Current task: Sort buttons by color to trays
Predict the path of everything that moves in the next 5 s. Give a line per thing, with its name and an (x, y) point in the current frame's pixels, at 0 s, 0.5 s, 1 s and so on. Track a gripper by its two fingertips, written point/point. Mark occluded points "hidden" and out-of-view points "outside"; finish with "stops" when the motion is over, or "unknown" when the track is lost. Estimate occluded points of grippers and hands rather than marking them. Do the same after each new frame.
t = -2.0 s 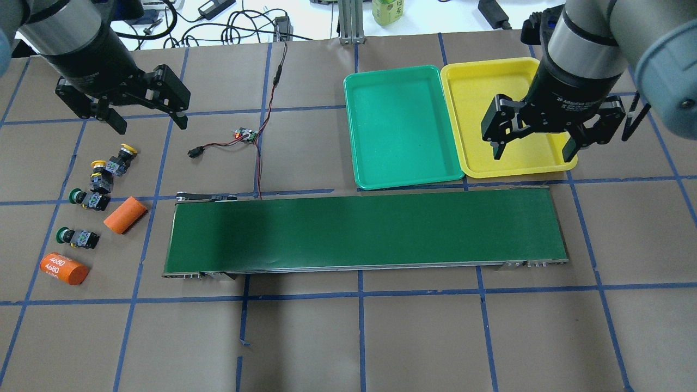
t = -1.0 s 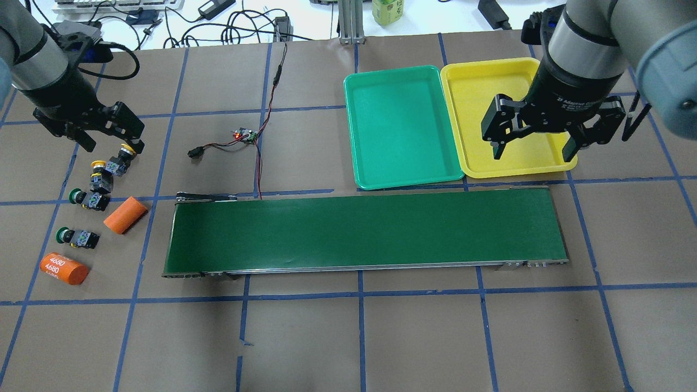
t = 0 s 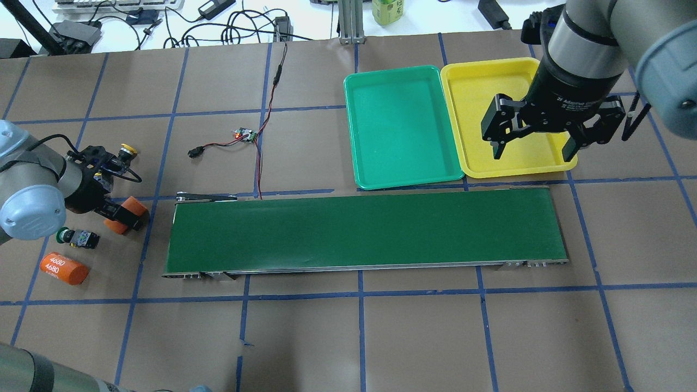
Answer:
plain orange cylinder: (125, 215) (124, 212) (146, 194) (203, 200) (225, 220) (234, 231) (238, 229) (248, 229) (258, 230) (266, 230) (275, 229)
robot's left gripper: (111, 215)/(138, 227) (122, 211)/(135, 222) (140, 190)/(147, 206) (201, 195)/(205, 215) (222, 213)/(227, 237) (194, 197)/(209, 232) (66, 220)/(94, 243) (23, 248)/(45, 271) (44, 247)/(49, 279) (64, 251)/(68, 284) (59, 263)/(61, 295)

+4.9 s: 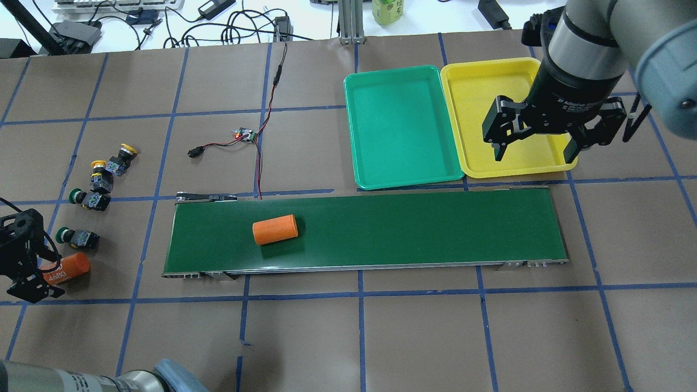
plain orange cylinder: (274, 229) (280, 229) (290, 229) (298, 229) (304, 229) (316, 228) (325, 228) (334, 228) (339, 227) (349, 226) (358, 226)
orange cylinder labeled 4680: (65, 269) (66, 272) (66, 260) (100, 234) (147, 207) (197, 223) (219, 229) (227, 229) (231, 229) (242, 229) (250, 228)
robot's left gripper: (59, 262)/(62, 294) (58, 263)/(62, 294) (58, 263)/(61, 281) (103, 214)/(103, 234) (174, 204)/(173, 226) (200, 216)/(200, 246) (160, 188)/(165, 227) (74, 187)/(77, 222) (51, 205)/(49, 240) (63, 225)/(61, 260) (74, 229)/(73, 263)
robot's right gripper: (500, 156)/(564, 158) (500, 156)/(564, 158) (500, 155)/(563, 158) (498, 153)/(562, 156) (500, 154)/(563, 157) (500, 154)/(563, 157) (498, 154)/(561, 157) (498, 155)/(561, 157) (504, 158)/(569, 161) (498, 182)/(560, 186) (495, 183)/(556, 187)

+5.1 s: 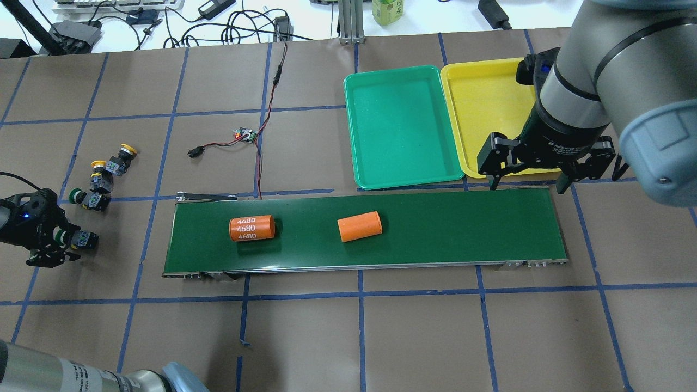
plain orange cylinder: (359, 226) (365, 226) (374, 225) (380, 225) (389, 225) (398, 225) (405, 224) (413, 224) (421, 224) (428, 223) (436, 223)
orange cylinder labeled 4680: (252, 228) (258, 228) (266, 228) (273, 228) (281, 228) (289, 227) (297, 226) (305, 226) (312, 226) (319, 225) (327, 225)
green push button: (77, 237) (77, 234) (101, 214) (159, 206) (205, 226) (220, 232) (228, 231) (237, 231) (243, 231) (250, 231) (257, 231)
robot's left gripper: (76, 230)/(75, 261) (78, 232)/(78, 246) (103, 207)/(103, 222) (186, 204)/(189, 218) (204, 214)/(215, 239) (131, 190)/(155, 214) (65, 194)/(84, 218) (64, 187)/(68, 218) (76, 187)/(74, 219) (84, 192)/(81, 219) (84, 199)/(83, 213)

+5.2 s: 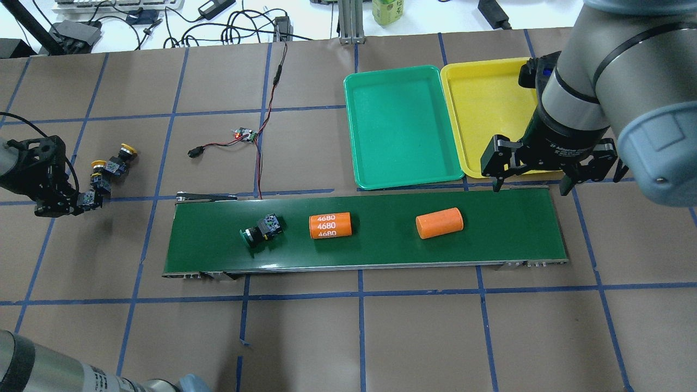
plain orange cylinder: (439, 223) (446, 223) (454, 222) (461, 222) (468, 222) (477, 222) (485, 221) (493, 220) (501, 220) (509, 219) (518, 219)
orange cylinder labeled 4680: (330, 225) (336, 225) (345, 225) (352, 225) (359, 224) (367, 224) (375, 224) (383, 223) (391, 223) (399, 223) (407, 222)
green push button: (260, 231) (267, 231) (276, 230) (281, 230) (288, 230) (297, 230) (306, 229) (312, 229) (320, 229) (328, 228) (336, 228)
green push button: (80, 200) (94, 198) (170, 204) (200, 220) (224, 231) (233, 232) (241, 232) (248, 231) (256, 231) (264, 230) (272, 230)
yellow push button: (121, 159) (121, 159) hidden hidden hidden (121, 159) (121, 159) (121, 159) (120, 160) (149, 172) (184, 187)
robot's left gripper: (80, 200)/(81, 214) (94, 194)/(102, 204) (164, 205)/(179, 210) (207, 228)/(225, 228) (178, 198)/(215, 201) (95, 163)/(133, 167) (87, 147)/(117, 157) (101, 152)/(127, 164) (113, 160)/(128, 167) (124, 155)/(136, 158) (173, 191)/(189, 191)
robot's right gripper: (498, 186)/(559, 190) (499, 187)/(560, 190) (499, 187)/(560, 191) (499, 191)/(560, 195) (499, 192)/(559, 196) (496, 195)/(556, 199) (493, 191)/(552, 195) (491, 185)/(551, 192) (493, 178)/(552, 185) (492, 172)/(551, 181) (492, 171)/(551, 180)

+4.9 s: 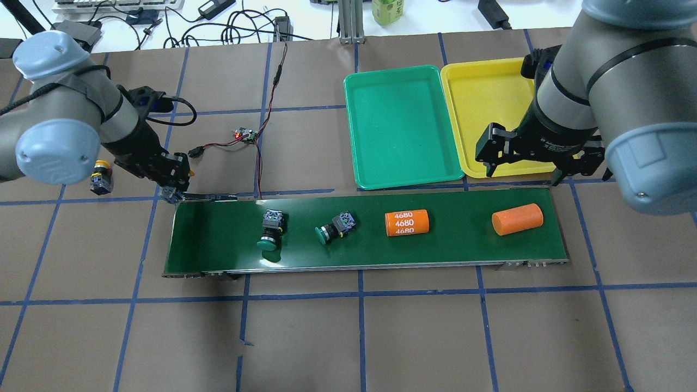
plain orange cylinder: (517, 219) (524, 219) (532, 219) (541, 219) (549, 218) (556, 218) hidden hidden hidden hidden (597, 211)
orange cylinder labeled 4680: (406, 222) (414, 222) (422, 222) (430, 222) (438, 221) (444, 221) (452, 221) (460, 221) (469, 221) (477, 220) (486, 220)
green push button: (335, 228) (342, 228) (350, 228) (359, 227) (366, 226) (372, 226) (380, 226) (388, 226) (396, 226) (404, 226) (412, 225)
green push button: (271, 230) (278, 230) (286, 230) (293, 230) (301, 230) (307, 229) (315, 229) (323, 229) (331, 228) (338, 228) (347, 228)
yellow push button: (180, 184) (213, 211) (230, 221) (241, 224) (250, 224) (254, 224) (263, 224) (271, 223) (278, 223) (285, 222) (293, 222)
yellow push button: (100, 177) hidden hidden (100, 177) (100, 177) (100, 177) (108, 167) (124, 163) (166, 184) (207, 206) (236, 219)
robot's left gripper: (167, 184)/(183, 185) (206, 218)/(224, 216) (196, 213)/(229, 208) (101, 170)/(141, 164) (74, 166)/(111, 158) (84, 187)/(118, 179) (94, 187)/(107, 184) (124, 167)/(138, 166) (197, 198)/(213, 198) (222, 230)/(237, 230) (204, 217)/(239, 217)
robot's right gripper: (492, 171)/(551, 180) (491, 169)/(550, 182) (491, 167)/(548, 182) (489, 163)/(545, 179) (482, 159)/(538, 178) (459, 159)/(504, 195) (455, 170)/(493, 210) (449, 179)/(482, 221) (436, 191)/(466, 232) (425, 190)/(451, 227) (418, 197)/(443, 231)

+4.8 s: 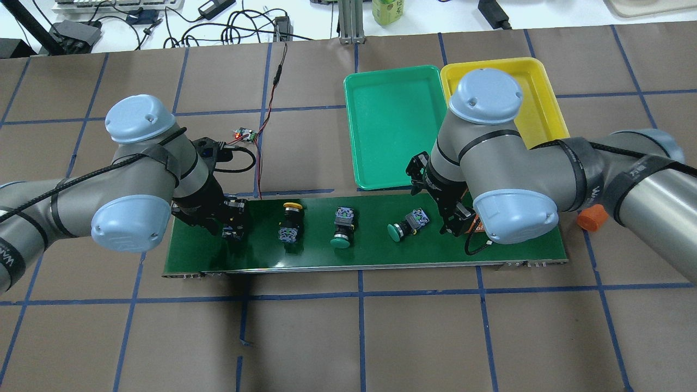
orange cylinder labeled 4680: (482, 220) (491, 219) (499, 219) (507, 219) (515, 218) (524, 217) (533, 216) (542, 216) (552, 216) (567, 221) (591, 237)
green push button: (408, 225) (417, 225) (423, 219) (428, 205) (429, 159) (430, 143) (430, 152) stops
green push button: (343, 228) (352, 228) (360, 227) (367, 226) (376, 226) (384, 225) (393, 225) (401, 225) (410, 225) (418, 224) (427, 224)
yellow push button: (290, 222) (298, 222) (306, 222) (314, 221) (322, 221) (331, 221) (340, 220) (348, 220) (356, 219) (365, 219) (372, 219)
yellow push button: (232, 219) (243, 220) (250, 220) (257, 220) (266, 219) (274, 219) (283, 219) (291, 219) (300, 218) (308, 218) (316, 218)
robot's left gripper: (218, 231)/(240, 231) (178, 181)/(225, 180) (146, 137)/(201, 132) (124, 127)/(184, 122) (125, 135)/(183, 135) (131, 131)/(188, 133) (143, 141)/(198, 138) (148, 145)/(201, 142) (119, 130)/(178, 129) (130, 109)/(187, 106) (136, 114)/(192, 111)
robot's right gripper: (418, 194)/(445, 229) (417, 201)/(442, 234) (425, 208)/(445, 233) (432, 196)/(444, 210) (431, 139)/(444, 151) (428, 127)/(442, 138) (424, 111)/(457, 133) (434, 135)/(478, 150) (425, 186)/(472, 193) (407, 211)/(451, 215) (409, 218)/(450, 223)

